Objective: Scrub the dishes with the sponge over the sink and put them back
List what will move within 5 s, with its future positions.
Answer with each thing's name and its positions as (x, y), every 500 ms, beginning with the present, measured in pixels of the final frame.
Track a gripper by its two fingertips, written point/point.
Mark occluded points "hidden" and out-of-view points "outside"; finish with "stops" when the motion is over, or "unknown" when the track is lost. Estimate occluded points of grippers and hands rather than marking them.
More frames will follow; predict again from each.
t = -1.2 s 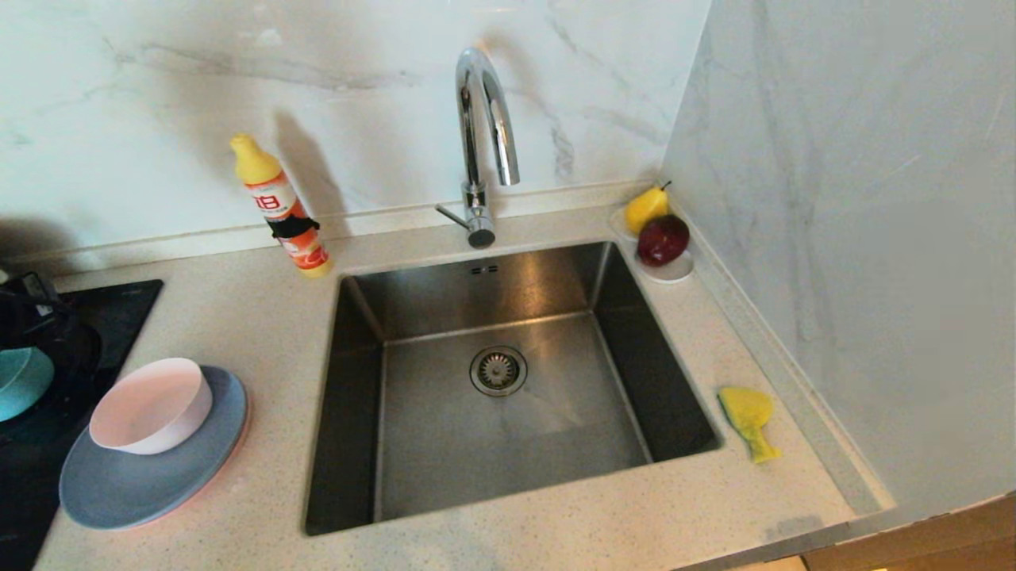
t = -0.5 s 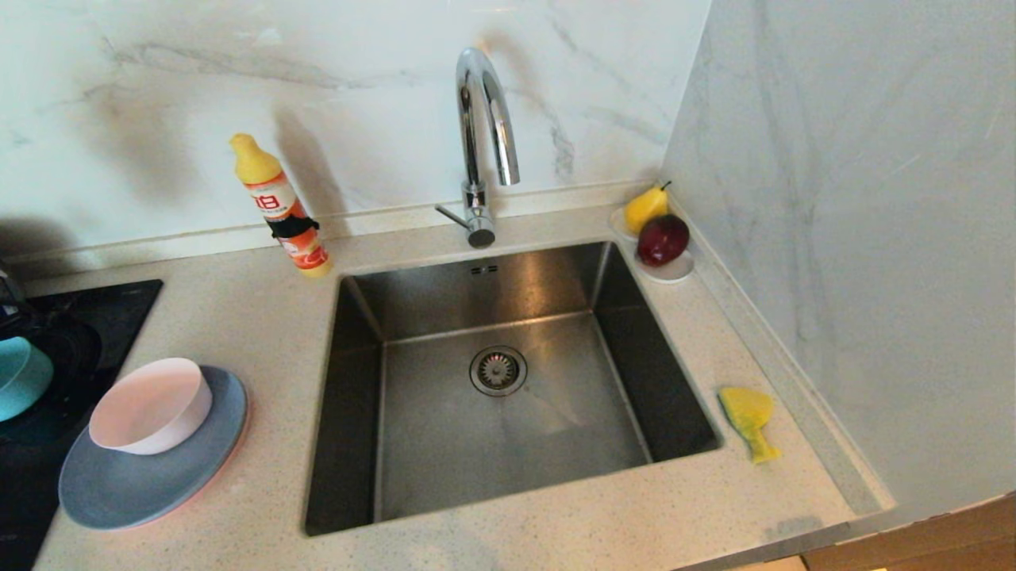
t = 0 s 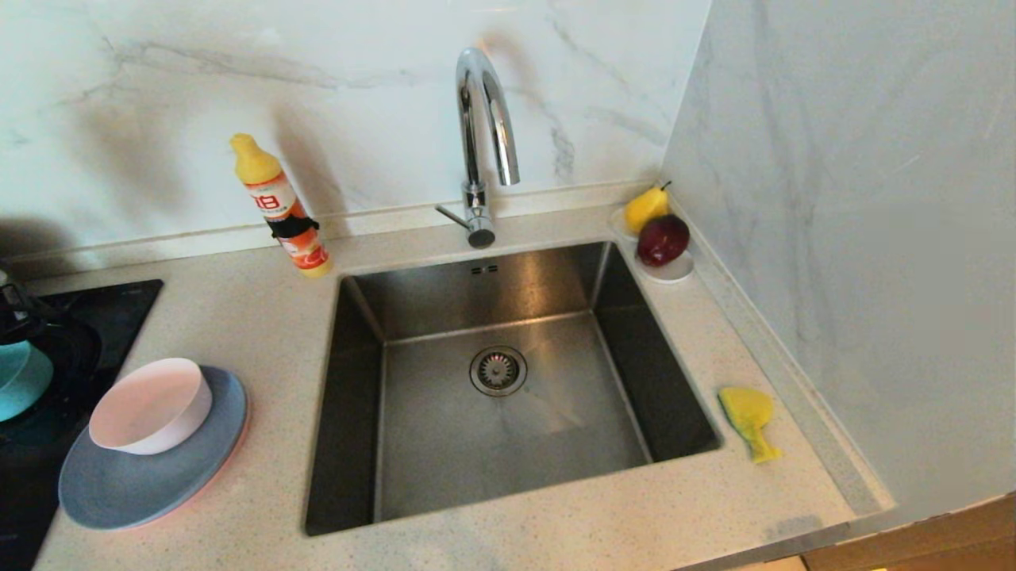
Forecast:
teal bowl: (2, 382) (2, 384) (2, 383) (5, 382) (32, 377) (78, 367) (124, 356) (151, 357) (136, 356) (127, 370) (122, 391)
robot's left gripper: outside/(56, 320) outside/(76, 320) (11, 366)/(90, 332) (33, 371)/(78, 350) (49, 356)/(52, 355) (67, 318)/(70, 317) (171, 320)/(173, 319) (206, 334)/(208, 333) (192, 322)/(194, 321) (173, 363)/(175, 362) (176, 370)/(179, 369)

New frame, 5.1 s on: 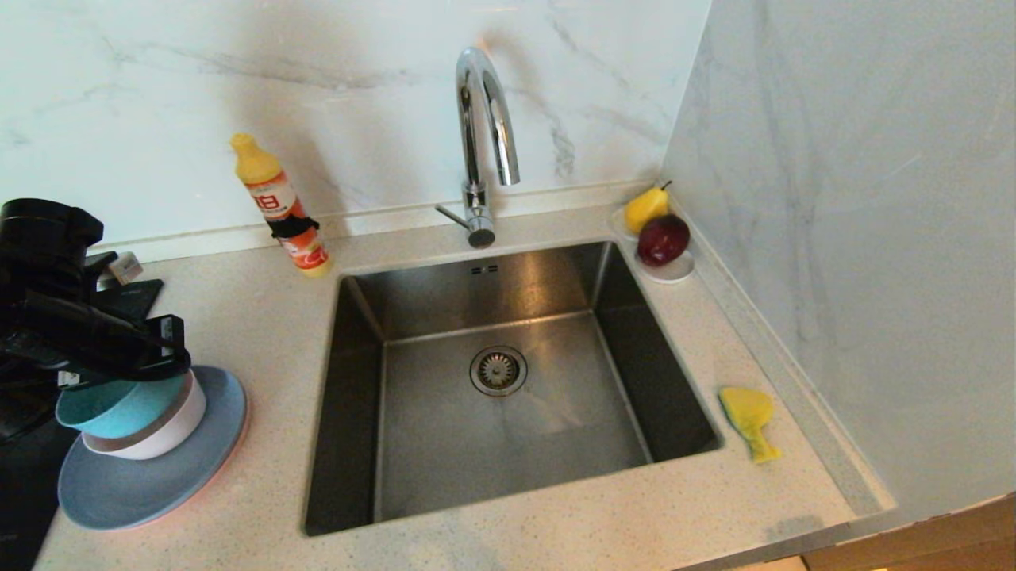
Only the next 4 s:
robot's left gripper: (176, 369)/(178, 368) (149, 367)/(202, 353) (148, 300)/(187, 288) (191, 228)/(192, 228) (106, 329)/(107, 329) (22, 566)/(23, 566) outside outside outside

